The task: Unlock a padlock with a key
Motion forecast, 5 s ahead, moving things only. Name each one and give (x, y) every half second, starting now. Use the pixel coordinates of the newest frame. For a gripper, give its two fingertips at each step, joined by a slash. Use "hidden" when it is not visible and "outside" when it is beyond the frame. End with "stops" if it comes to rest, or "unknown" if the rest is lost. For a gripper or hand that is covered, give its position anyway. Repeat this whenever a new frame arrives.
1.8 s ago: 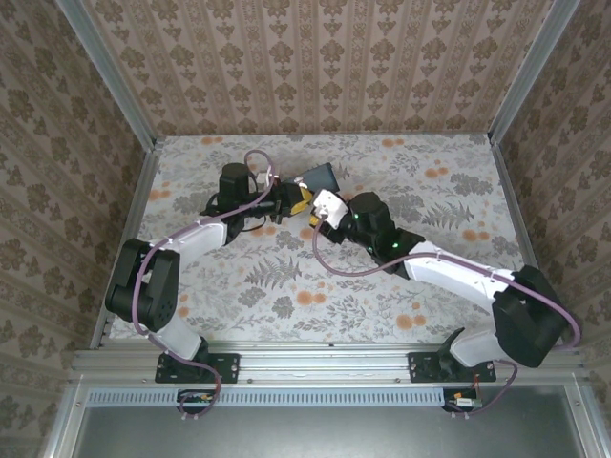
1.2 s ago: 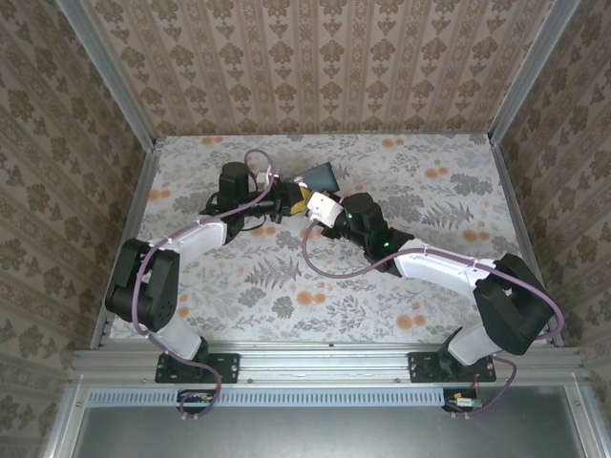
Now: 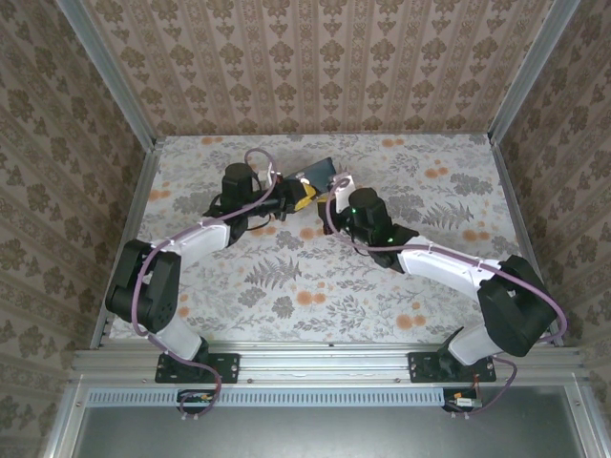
small keys on a ring: (321, 198) (318, 201) (316, 210) (314, 220) (315, 219) (317, 215) (319, 212) (317, 202) (317, 198) stops
robot's left gripper: (315, 194)/(316, 193) (315, 193)/(315, 192) (311, 189)/(312, 188) (308, 206)/(308, 206) (308, 213)/(308, 213) (309, 211)/(309, 211) (309, 203)/(310, 203) (306, 194)/(306, 194) (307, 189)/(307, 189) (307, 190)/(307, 190) (311, 193)/(311, 193)
robot's right gripper: (319, 200)/(320, 200) (318, 199)/(319, 199) (315, 196)/(315, 196) (312, 214)/(312, 214) (336, 210)/(341, 211) (334, 218)/(343, 214) (317, 205)/(323, 207) (316, 198)/(317, 200) (311, 195)/(313, 197) (318, 192)/(320, 195) (319, 192)/(319, 193)

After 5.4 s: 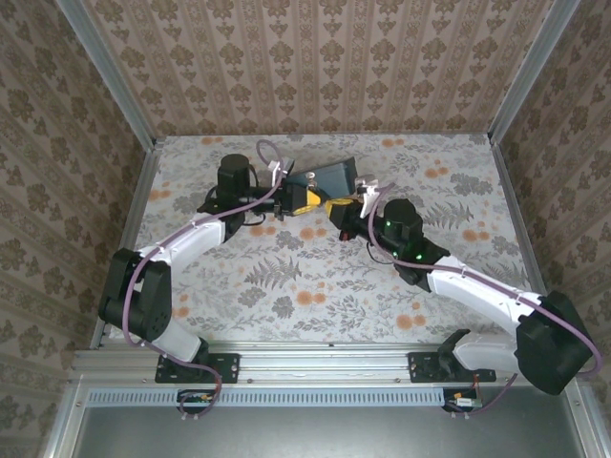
blue patterned tin box: (323, 182) (319, 187) (315, 192) (314, 193) (314, 193) (315, 192) (316, 190) (316, 187) (317, 193) (321, 207) (330, 218)
small padlock: (319, 193) (317, 195) (316, 197) (315, 198) (315, 198) (315, 197) (316, 195) (317, 193) (318, 192) (323, 201) (336, 216)
small keys on a ring: (327, 202) (325, 206) (324, 210) (323, 211) (323, 209) (323, 208) (323, 206) (324, 204) (326, 202) (330, 208) (336, 223)
robot's left gripper: (319, 201)/(319, 201) (326, 208)/(327, 207) (315, 200)/(315, 199) (315, 205)/(315, 205) (315, 205)/(316, 205) (317, 205)/(317, 205) (318, 203)/(318, 203) (320, 199)/(320, 199) (320, 195)/(320, 195) (318, 207)/(318, 207) (297, 205)/(298, 203)
robot's right gripper: (327, 203)/(327, 203) (309, 227)/(309, 226) (336, 212)/(345, 202) (319, 225)/(326, 211) (319, 215)/(325, 204) (323, 212)/(327, 204) (324, 207)/(325, 205) (325, 203)/(326, 202) (323, 200)/(324, 199) (322, 201)/(322, 201) (346, 220)/(346, 220)

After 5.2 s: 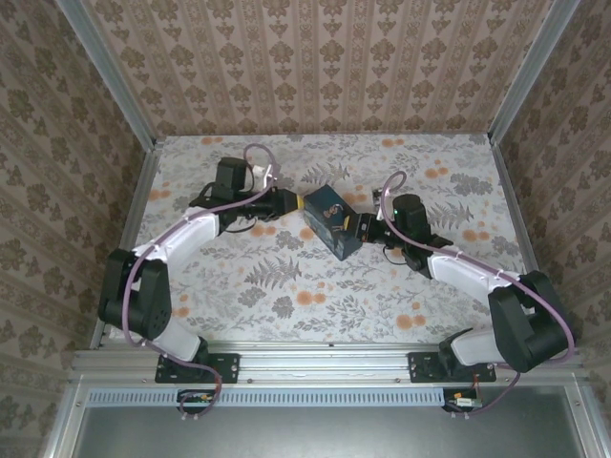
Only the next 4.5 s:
blue patterned tin box: (333, 222) (335, 221) (332, 221) (334, 228) (331, 230) (331, 230) (331, 230) (326, 225) (319, 225) (312, 227)
small padlock: (342, 222) (346, 220) (343, 218) (332, 209) (388, 207) (386, 225) hidden hidden hidden (386, 229)
small keys on a ring: (338, 229) (342, 228) (339, 227) (332, 220) (391, 215) (391, 236) hidden hidden hidden (390, 240)
robot's left gripper: (300, 206)/(304, 204) (302, 184)/(309, 181) (309, 184)/(318, 182) (322, 192)/(326, 192) (290, 184)/(300, 181) (274, 208)/(285, 205) (259, 210)/(270, 206) (258, 210)/(269, 207) (249, 206)/(260, 202) (202, 214)/(225, 205)
robot's right gripper: (345, 221)/(350, 222) (351, 204)/(363, 203) (339, 215)/(348, 212) (335, 208)/(338, 208) (386, 197)/(390, 198) (375, 223)/(403, 227) (329, 239)/(357, 222) (332, 243)/(352, 232) (309, 232)/(323, 243) (355, 207)/(388, 206)

